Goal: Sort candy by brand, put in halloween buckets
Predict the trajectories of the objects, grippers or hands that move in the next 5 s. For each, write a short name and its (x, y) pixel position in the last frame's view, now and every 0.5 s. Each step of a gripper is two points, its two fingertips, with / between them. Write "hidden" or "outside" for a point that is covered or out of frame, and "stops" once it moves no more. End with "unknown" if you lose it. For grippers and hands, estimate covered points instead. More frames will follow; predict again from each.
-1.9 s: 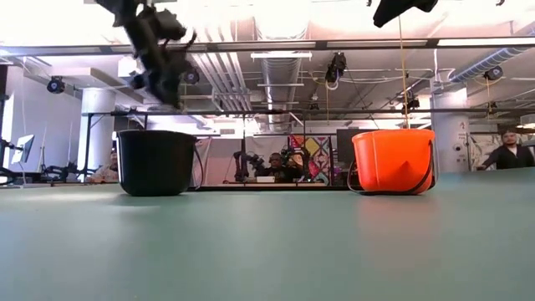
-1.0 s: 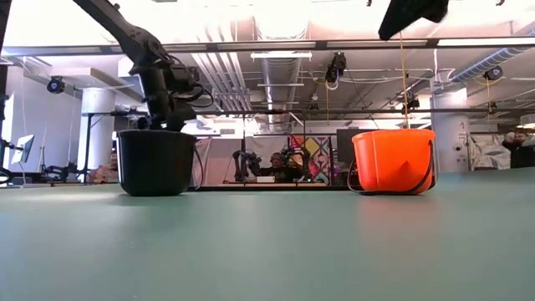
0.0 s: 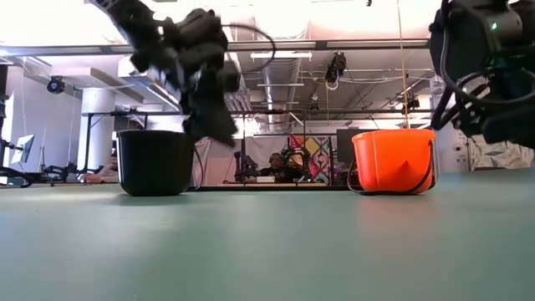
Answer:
white and blue candy bar: hidden (410, 205) (365, 204) (350, 203) (350, 203) (350, 203) (343, 203) (305, 201) (197, 79) (146, 122) hidden
black bucket: (156, 162) (150, 162) (140, 162) stops
orange bucket: (394, 161) (387, 161) (376, 161) (374, 161) stops
robot's left gripper: (233, 142)/(235, 131) (155, 208)/(152, 205) (120, 195)/(116, 195) (233, 111)/(231, 98) (293, 147)/(304, 135) (337, 186)/(356, 183) (337, 217)/(350, 220) (299, 202)/(305, 204) (203, 84)/(208, 82) (147, 123)/(153, 123) (140, 153)/(148, 154)
robot's right gripper: outside (526, 216)/(528, 215) (325, 139)/(327, 140) (358, 48)/(359, 50) (417, 54)/(414, 71) (443, 55)/(429, 80) (447, 32)/(429, 60) outside/(398, 14) outside/(391, 14) outside/(368, 22) outside/(358, 20)

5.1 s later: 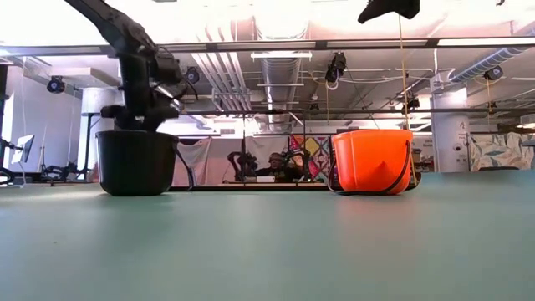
white and blue candy bar: hidden hidden hidden hidden hidden (206, 201) (240, 198) (240, 198) hidden hidden (251, 199)
white and blue candy bar: hidden hidden hidden hidden hidden (165, 210) (182, 208) (182, 208) (195, 208) (198, 208) (200, 208)
robot's left gripper: (137, 149)/(147, 150) (133, 70)/(148, 55) outside outside outside (35, 228)/(19, 239) (171, 176)/(198, 175) (231, 160)/(257, 155) (244, 202)/(268, 205) (239, 215)/(254, 218) (244, 203)/(251, 205)
robot's right gripper: outside/(358, 19) (364, 1)/(362, 23) (368, 8)/(362, 26) (339, 17)/(336, 36) (349, 2)/(347, 31) outside/(345, 12) outside/(361, 10) outside/(391, 21) (435, 43)/(424, 62) (428, 57)/(415, 75) (384, 46)/(381, 62)

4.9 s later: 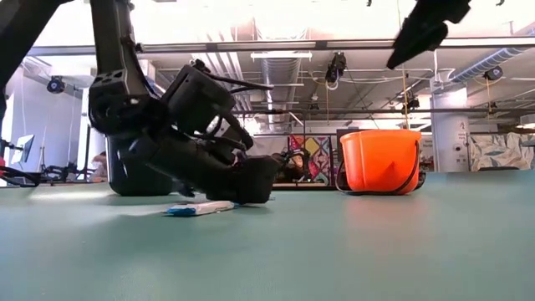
white and blue candy bar: (200, 208) (200, 208) (200, 208) (200, 208) (200, 208) (200, 208) (200, 208) (205, 208) (209, 208) (139, 202) (136, 120)
robot's left gripper: (245, 214)/(252, 215) (198, 116)/(204, 117) (150, 133)/(156, 134) (152, 135)/(168, 134) (173, 94)/(191, 84) (173, 111)/(192, 90) (181, 203)/(219, 203) (182, 220)/(219, 229) (190, 226)/(203, 231) (137, 191)/(146, 198) (132, 117)/(139, 117)
robot's right gripper: (395, 49)/(390, 65) (323, 57)/(331, 68) (279, 57)/(291, 71) (279, 15)/(290, 34) outside/(293, 7) outside outside outside outside outside outside

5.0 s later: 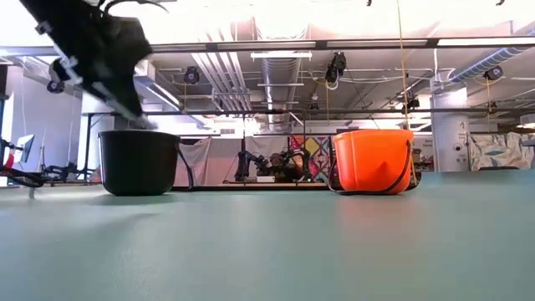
white and blue candy bar: (136, 120) (130, 102) hidden hidden hidden hidden hidden hidden hidden hidden hidden
robot's left gripper: (132, 117)/(139, 117) (131, 113)/(138, 112) (131, 143)/(138, 143) (150, 109)/(163, 105) (142, 51)/(143, 48) (152, 57)/(152, 57) (162, 70)/(162, 70) (157, 46)/(156, 46) (165, 41)/(165, 41) (137, 41)/(137, 40) (127, 55)/(127, 55)
robot's right gripper: outside outside outside outside (329, 5)/(328, 15) (345, 54)/(345, 55) (380, 89)/(380, 89) (414, 42)/(414, 42) (439, 18)/(438, 18) (459, 9)/(458, 10) (447, 34)/(447, 34)

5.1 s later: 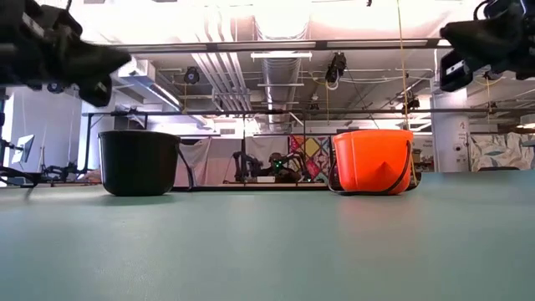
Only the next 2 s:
robot's left gripper: (130, 58)/(129, 57) (132, 69)/(131, 68) (133, 80)/(132, 80) stops
robot's right gripper: (445, 39)/(444, 39) (431, 72)/(431, 72) (431, 88)/(431, 88) stops

